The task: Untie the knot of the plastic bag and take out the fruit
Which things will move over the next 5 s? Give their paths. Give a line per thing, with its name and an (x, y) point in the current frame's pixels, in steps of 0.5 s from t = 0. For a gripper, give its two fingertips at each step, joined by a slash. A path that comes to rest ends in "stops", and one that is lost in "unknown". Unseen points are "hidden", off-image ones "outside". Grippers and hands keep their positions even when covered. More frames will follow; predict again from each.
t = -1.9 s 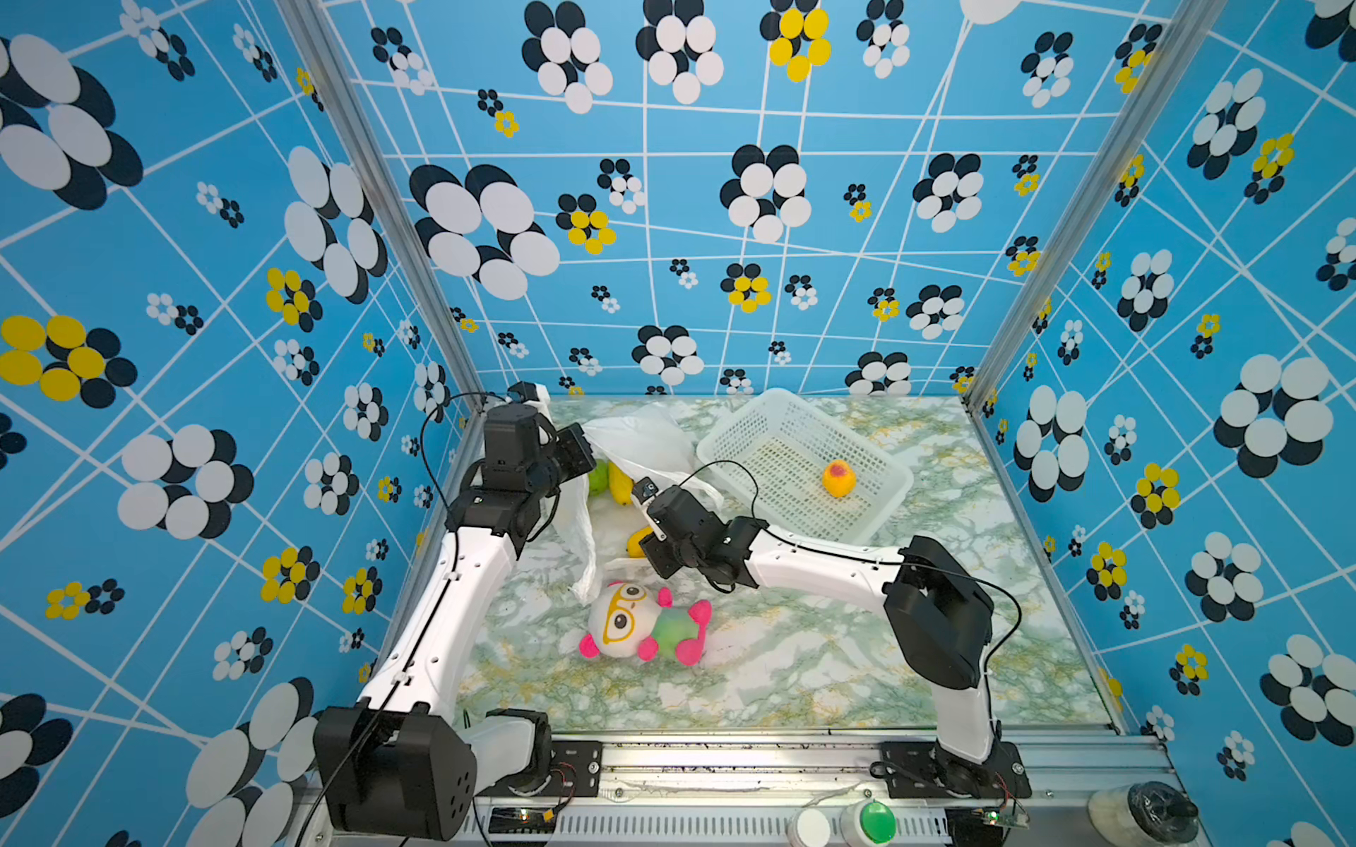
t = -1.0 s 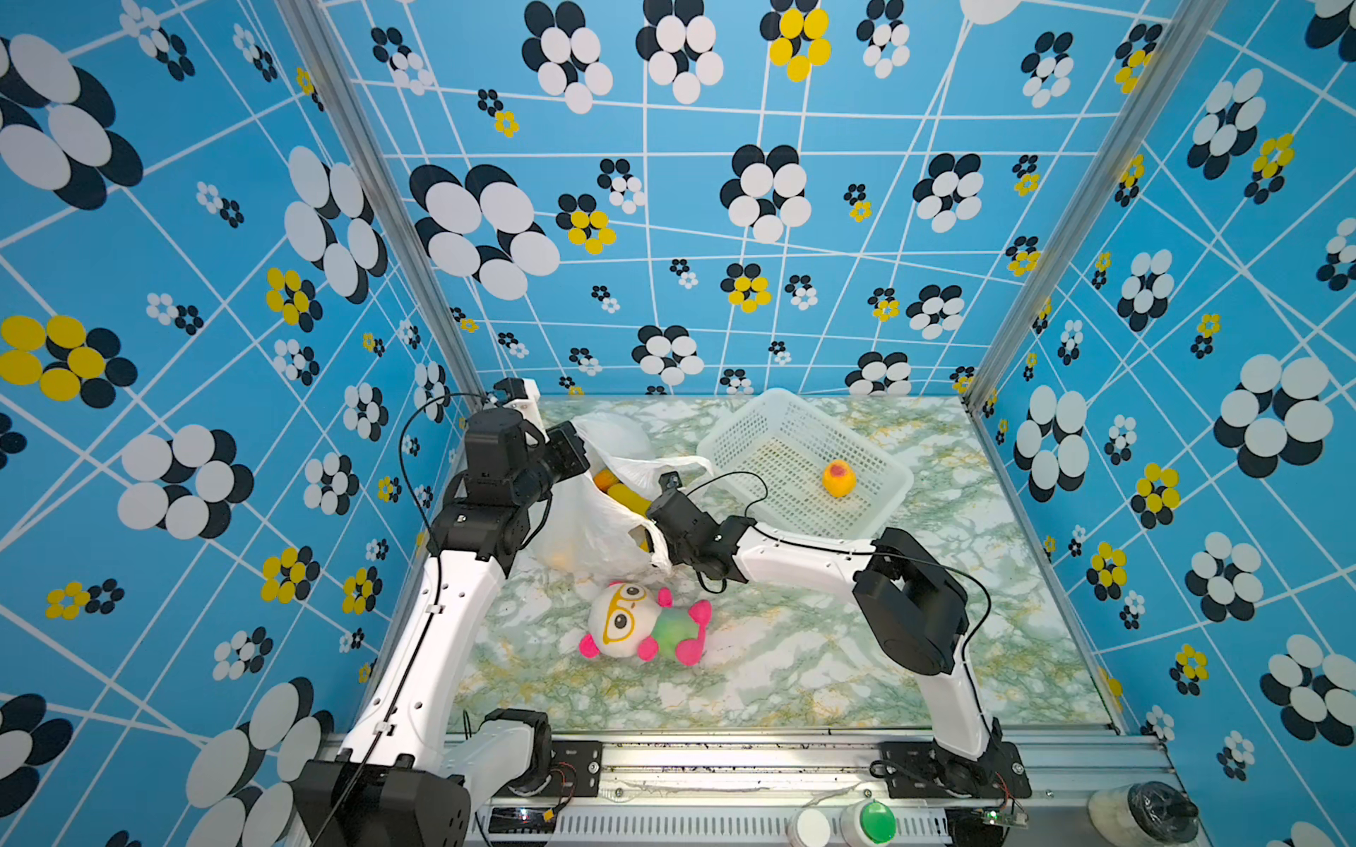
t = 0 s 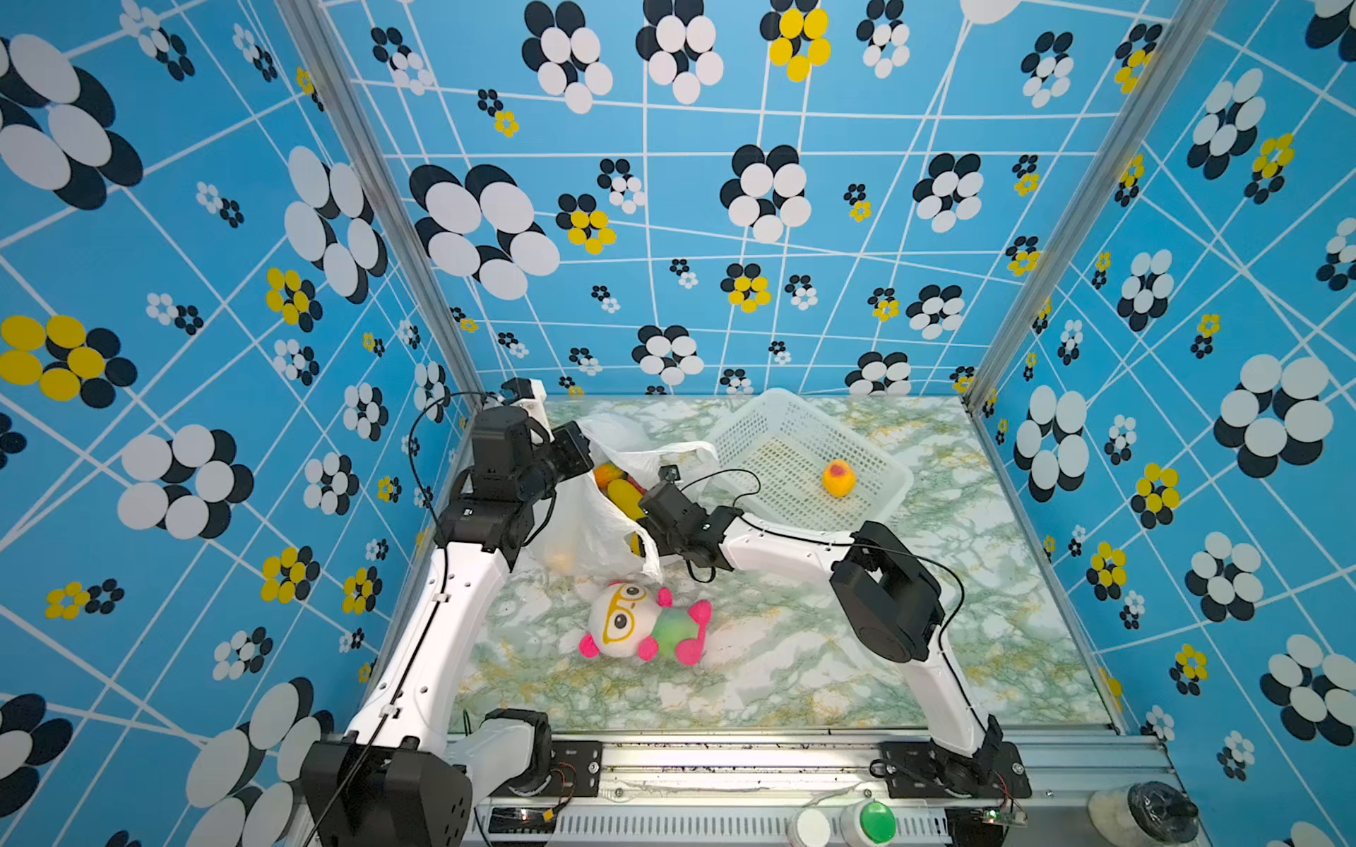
oblong orange fruit: (640, 542) (640, 540) (643, 537) (659, 522) (713, 490) (809, 463) (837, 488) (845, 506) stops
robot's right gripper: (643, 532)/(683, 525) (644, 541)/(679, 533) (649, 541)/(672, 535) (651, 526)/(670, 520) (690, 522)/(707, 513) (830, 467)/(849, 472) (851, 489)/(869, 496) (840, 492)/(866, 503) (836, 491)/(869, 504) (783, 484)/(816, 483) (650, 532)/(665, 519)

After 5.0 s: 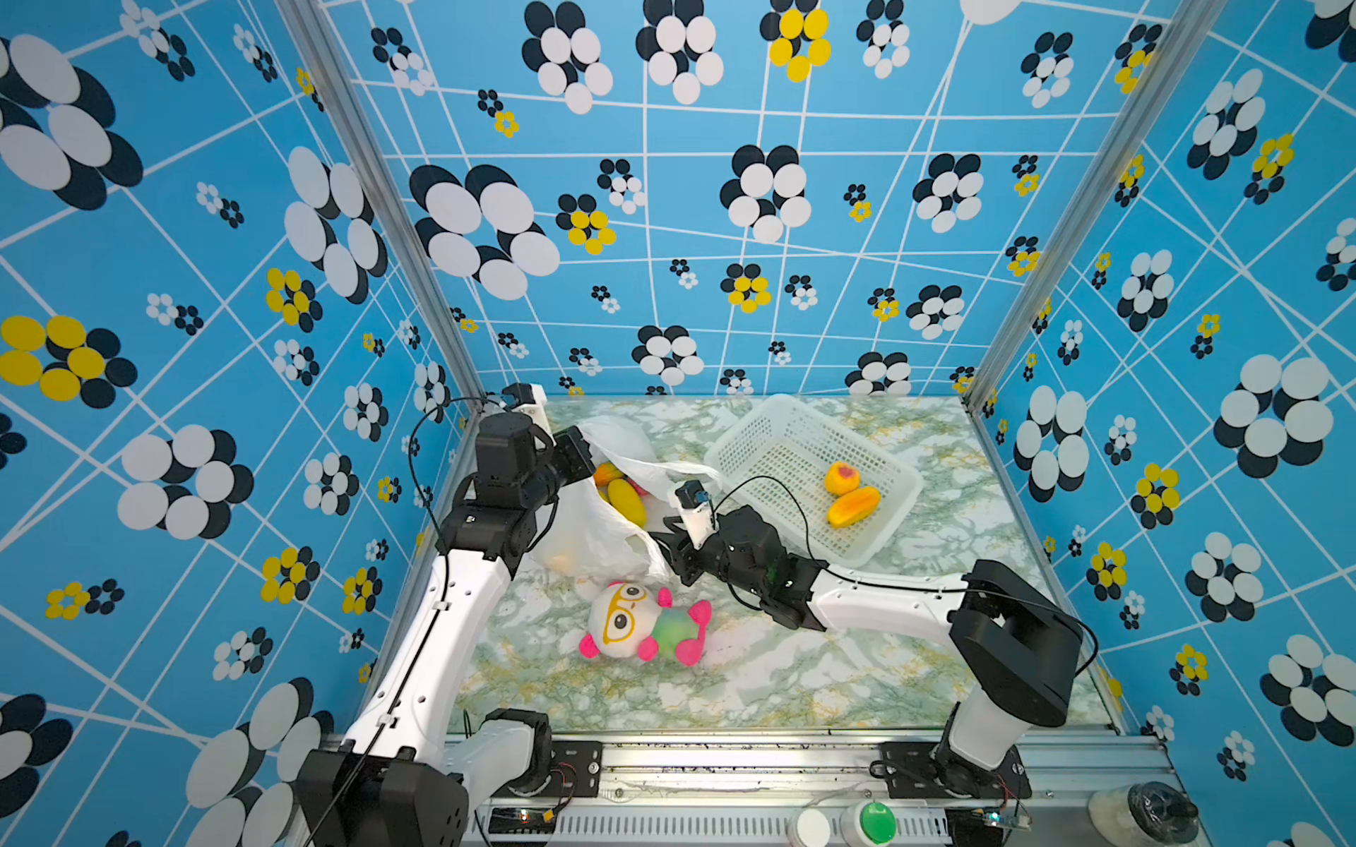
yellow mango: (627, 502) (625, 504) (617, 479) (638, 495) hidden (625, 491) (621, 489) (631, 493) (642, 493) (651, 484) (713, 464)
slender yellow fruit: hidden hidden hidden hidden hidden (604, 500) (606, 500) (610, 502) (620, 508) stops
small orange fruit: (606, 474) (610, 474) (612, 472) (610, 470) hidden (608, 470) (606, 470) (610, 473) hidden hidden (638, 487)
robot's left gripper: (588, 432)/(588, 432) (598, 432)/(598, 432) (595, 431)/(595, 431) (594, 429)/(594, 429) (592, 428)/(592, 428) (590, 427)/(590, 427) (589, 426)/(589, 426) (590, 426)/(590, 426) (593, 432)/(593, 432) (606, 408)/(606, 408) (601, 406)/(601, 406)
robot's right gripper: (649, 534)/(663, 522) (614, 551)/(631, 538) (568, 532)/(589, 523) (581, 538)/(617, 520) (592, 515)/(631, 489) (628, 508)/(667, 485) (626, 509)/(656, 492) (644, 516)/(658, 508) (654, 517)/(667, 509) (652, 511)/(665, 502) (702, 493)/(717, 483)

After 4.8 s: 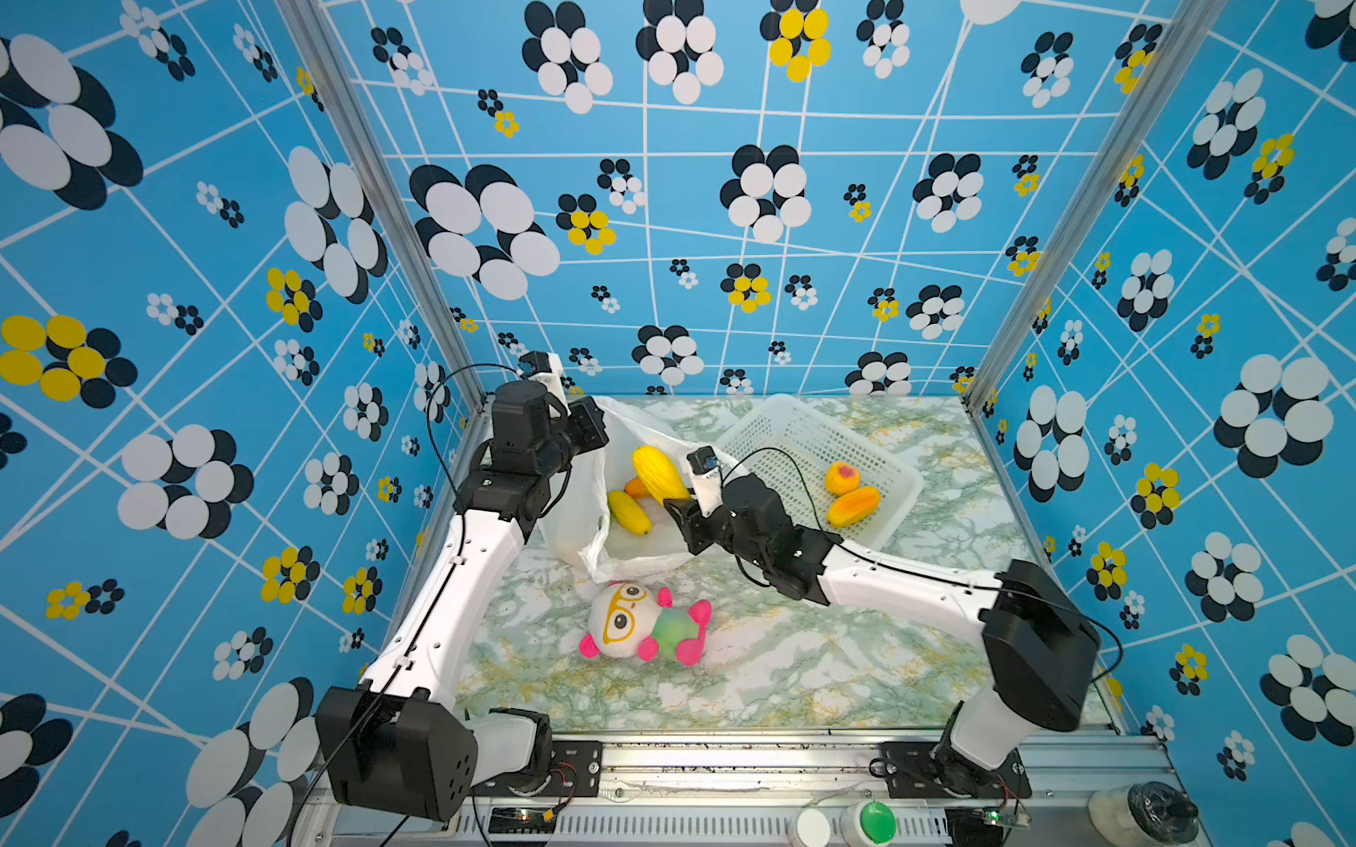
yellow mango: (659, 474) (793, 450) (828, 446) (807, 464) (799, 475) stops
robot's right gripper: (665, 503)/(679, 494) (782, 480)/(799, 475) (829, 465)/(843, 470) (796, 486)/(811, 490) (781, 490)/(814, 500) (790, 468)/(831, 478) (696, 517)/(730, 495) (675, 539)/(700, 516) (672, 561)/(685, 540) (642, 546)/(655, 536) (601, 527)/(636, 512)

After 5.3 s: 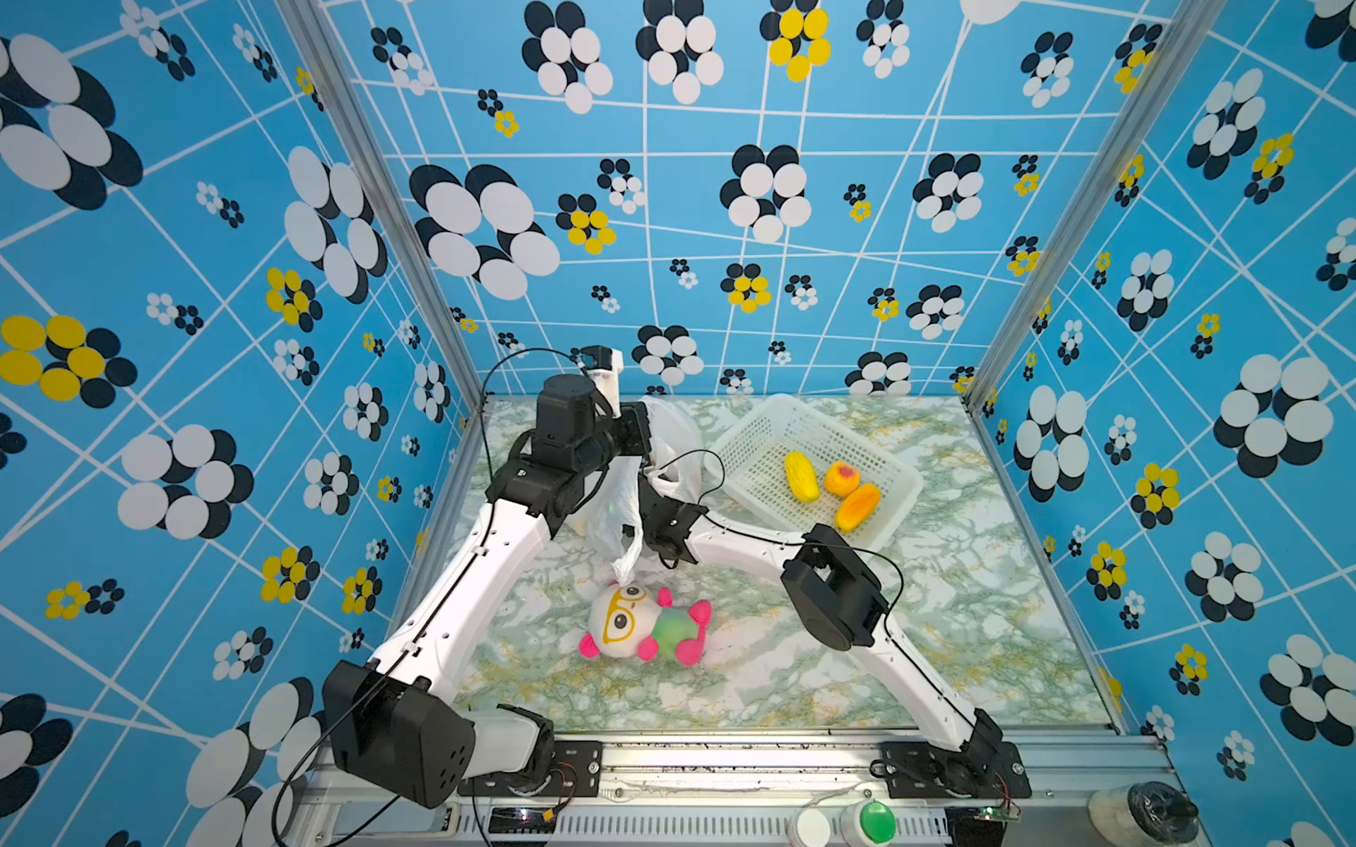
white plastic bag: (640, 487) (650, 483) (653, 481) (655, 478) (657, 476) stops
robot's right gripper: (623, 503)/(663, 494) (646, 511)/(689, 499) (672, 482)/(717, 473) (679, 480)/(715, 475) (676, 482)/(712, 476) (683, 494)/(706, 488) (673, 477)/(692, 472) (658, 470)/(695, 463) (667, 464)/(708, 458) (670, 453)/(708, 450) (684, 474)/(704, 472)

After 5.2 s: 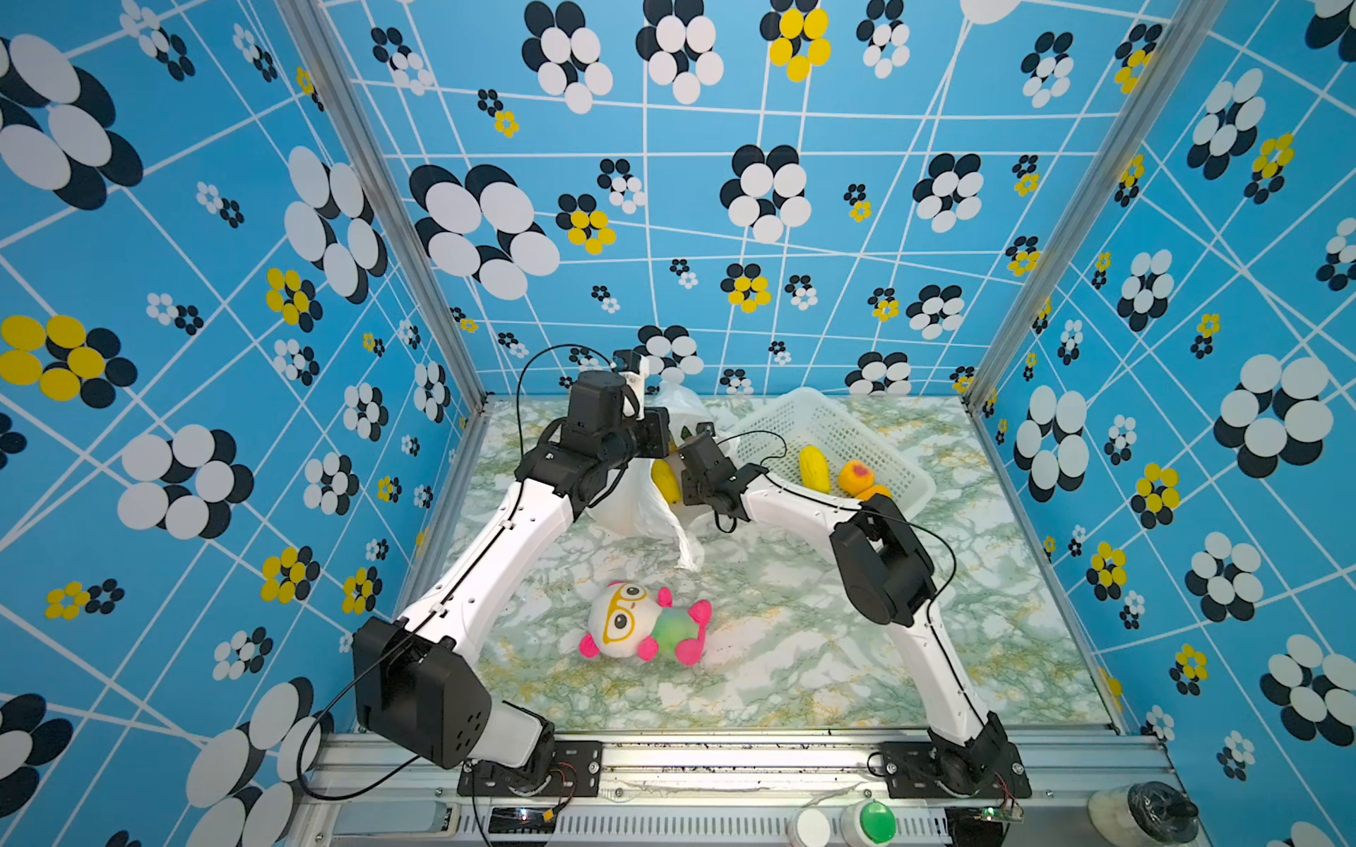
white plastic bag: (657, 468) (655, 470) (649, 478) (645, 486) (638, 489) (642, 487) (650, 485) (657, 483) stops
slender yellow fruit: (665, 483) (662, 479) (656, 492) hidden hidden hidden hidden (663, 508) stops
robot's left gripper: (667, 416)/(667, 416) (655, 410)/(655, 410) (653, 409)/(653, 409) (640, 413)/(640, 413) stops
robot's right gripper: (691, 480)/(708, 479) (672, 478)/(685, 477) (591, 511)/(612, 507) (592, 508)/(629, 498) (642, 485)/(683, 477) (656, 484)/(698, 476) (674, 479)/(713, 472) (683, 474)/(722, 469) (689, 476)/(714, 472) (669, 463)/(694, 459) (674, 486)/(697, 479)

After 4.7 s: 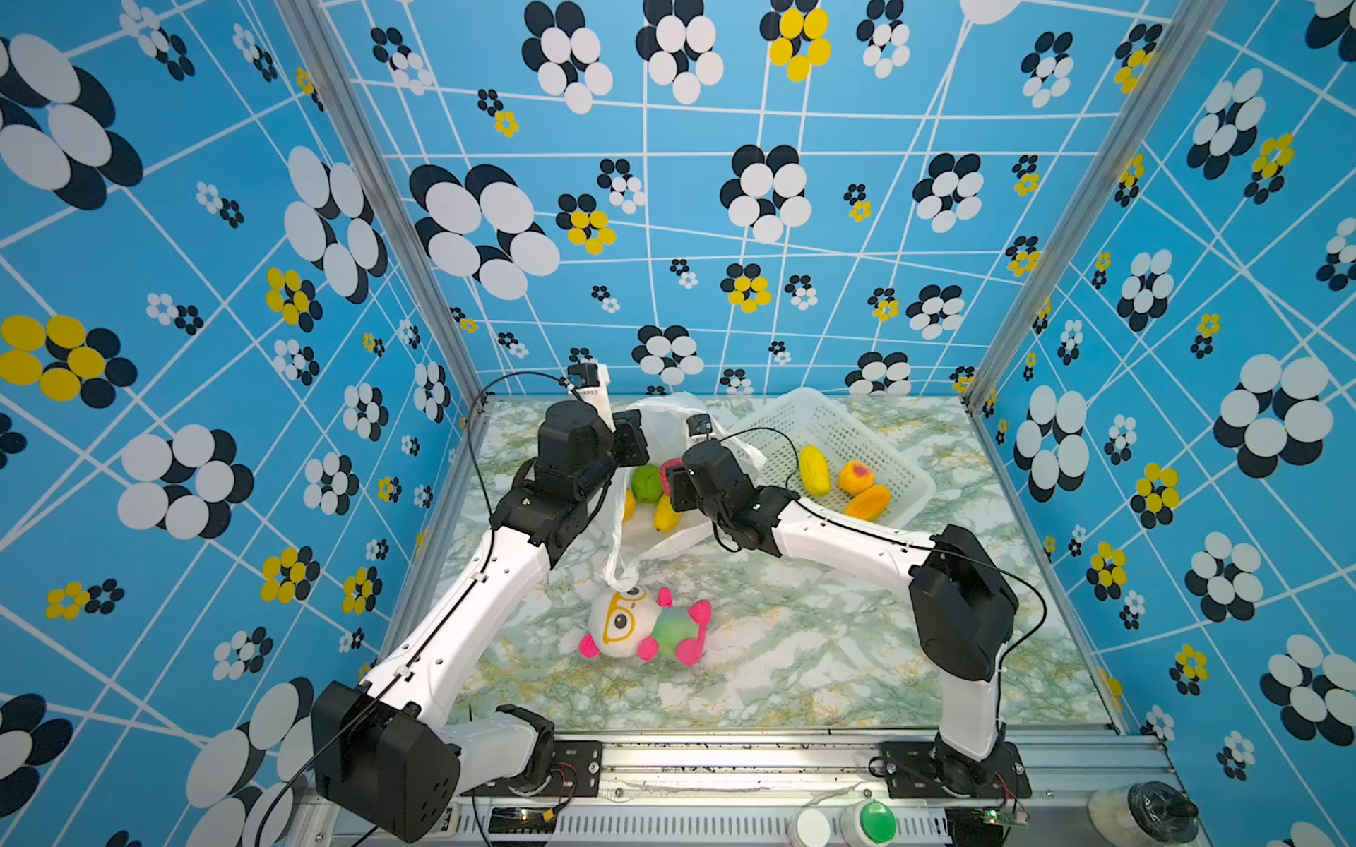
round pink-red fruit: (676, 476) (689, 481) (778, 471) (828, 489) stops
robot's right gripper: (667, 471)/(691, 466) (684, 478)/(707, 471) (797, 454)/(822, 454) (829, 479)/(850, 487) (815, 480)/(841, 491) (801, 468)/(837, 474) (660, 540)/(685, 522) (639, 524)/(666, 513) (683, 523)/(707, 510) (649, 545)/(668, 534) (634, 511)/(671, 503)

